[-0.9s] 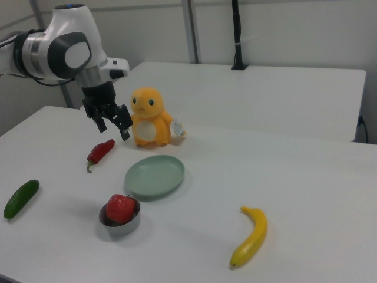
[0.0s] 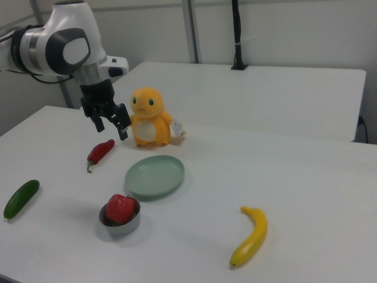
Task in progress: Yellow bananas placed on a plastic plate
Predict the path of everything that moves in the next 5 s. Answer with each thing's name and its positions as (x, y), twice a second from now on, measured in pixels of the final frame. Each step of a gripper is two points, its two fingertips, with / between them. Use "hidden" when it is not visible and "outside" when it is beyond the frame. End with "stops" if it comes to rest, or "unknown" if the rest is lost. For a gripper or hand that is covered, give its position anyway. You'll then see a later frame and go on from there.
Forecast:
yellow banana: (255, 237) (255, 237) (255, 237) (255, 237) (255, 237) (254, 238) (254, 238) (243, 220) (225, 191) (200, 168) (161, 154)
black robot gripper: (101, 131)/(123, 139) (136, 142)/(159, 152) (173, 161)/(197, 172) (211, 200)/(239, 212) (231, 223)/(257, 234) (237, 233)/(257, 242) (243, 243)/(257, 249) (234, 228)/(246, 234) (218, 199)/(228, 204) (192, 176)/(202, 181) (154, 161)/(163, 166)

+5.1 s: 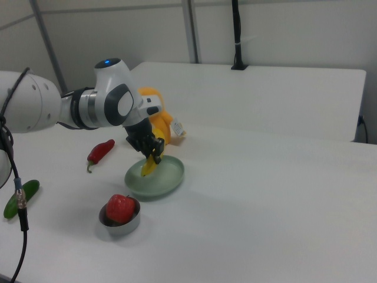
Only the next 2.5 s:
yellow banana: (156, 152) (158, 173) stops
black robot gripper: (148, 159)/(157, 163) (142, 165)/(160, 170) (135, 147)/(155, 155) (128, 134)/(148, 144) (118, 137)/(138, 147) (111, 139)/(131, 149)

